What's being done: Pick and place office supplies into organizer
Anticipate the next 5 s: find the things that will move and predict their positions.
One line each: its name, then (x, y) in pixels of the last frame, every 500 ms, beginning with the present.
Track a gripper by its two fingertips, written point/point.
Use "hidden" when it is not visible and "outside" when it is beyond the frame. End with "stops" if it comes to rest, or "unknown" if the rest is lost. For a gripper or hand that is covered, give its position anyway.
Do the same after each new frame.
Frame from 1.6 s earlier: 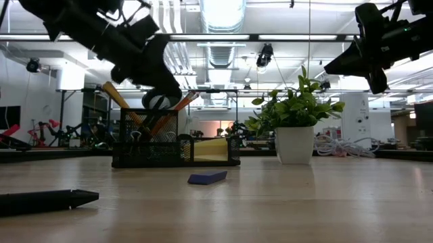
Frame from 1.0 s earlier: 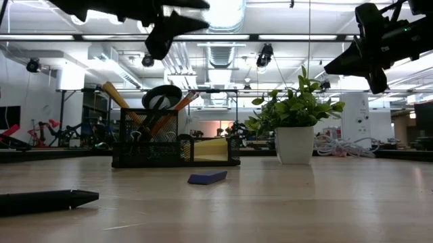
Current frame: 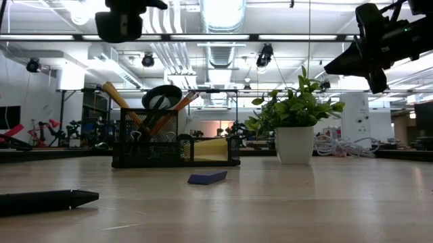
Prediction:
black pen: (42, 202) (42, 202) (42, 202) (42, 202) (42, 202) (42, 201) (41, 197) (41, 176) (60, 127) (119, 88) (171, 69)
robot's left gripper: outside (150, 19)/outside (31, 45)/outside outside outside outside outside outside (22, 129)/(22, 128) (147, 81)/(147, 81) (194, 62)/(194, 61)

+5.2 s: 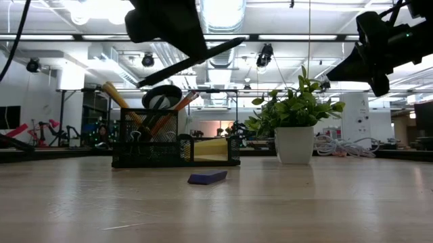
black pen: (190, 62) (217, 66) (231, 64) (235, 43) (211, 33) (188, 34) (176, 45) (173, 59) (172, 66) (171, 78) (170, 89)
robot's left gripper: (207, 59)/(208, 58) (228, 64)/(229, 63) (235, 65)/(236, 65) (237, 43)/(238, 42) (216, 27)/(216, 27) (186, 27)/(187, 27) (178, 37)/(178, 37) (177, 52)/(177, 51) (173, 62)/(173, 62) (170, 67)/(171, 67) (170, 83)/(170, 82)

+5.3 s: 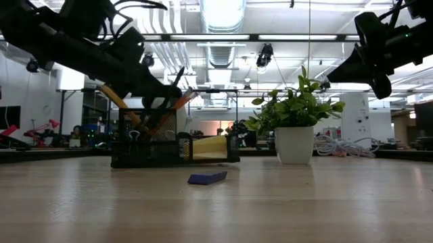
black pen: (169, 96) (170, 98) (167, 111) stops
robot's left gripper: (172, 92)/(172, 91) (173, 94)/(173, 94) (174, 91)/(175, 90) (176, 82)/(179, 79) (180, 31)/(181, 22) (191, 23)/(190, 11) (213, 23)/(217, 10) (238, 36)/(248, 21) (218, 56)/(228, 50) (233, 75)/(250, 63) (217, 138)/(248, 125)

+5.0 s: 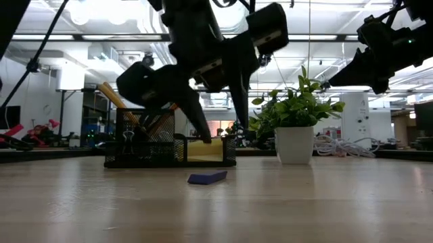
purple eraser: (208, 178) (208, 178) (208, 178) (208, 178) (208, 178) (208, 178) (209, 178) (210, 178) (210, 178) (223, 175) (209, 179)
robot's left gripper: (217, 138)/(248, 125) (210, 151)/(241, 140) (203, 166)/(234, 155) (203, 168)/(232, 159) (204, 169)/(232, 159) (204, 188)/(233, 181) (205, 189)/(226, 184) (214, 187)/(217, 187) (214, 188)/(217, 187) (211, 183)/(235, 175) (204, 167)/(231, 158)

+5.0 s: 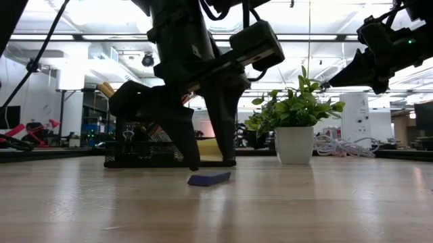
purple eraser: (209, 179) (229, 180) (229, 178) (230, 178) (239, 171) (250, 181) stops
robot's left gripper: (204, 167)/(231, 158) (225, 186)/(252, 176) (234, 183)/(235, 183) (232, 173)/(232, 173) (242, 161)/(242, 161) (249, 152)/(249, 152) (298, 125)/(304, 120) (350, 79)/(384, 34) (297, 73)/(334, 38) (259, 121)/(296, 100) (234, 155)/(273, 141)

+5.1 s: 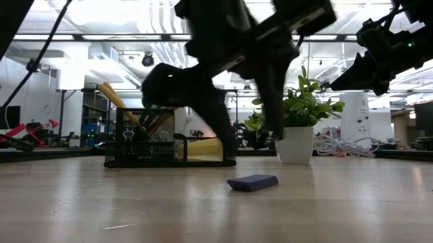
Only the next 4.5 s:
purple eraser: (252, 183) (252, 183) (252, 183) (257, 183) (260, 182) (263, 180) (266, 178) (265, 175) (264, 173) (271, 181)
robot's left gripper: (241, 153)/(280, 139) (248, 175)/(288, 163) (243, 200)/(284, 191) (258, 199)/(263, 198) (259, 198)/(261, 198) (266, 182)/(268, 182) (269, 165)/(269, 165) (268, 163)/(268, 163) (269, 158)/(269, 158) (274, 156)/(274, 156)

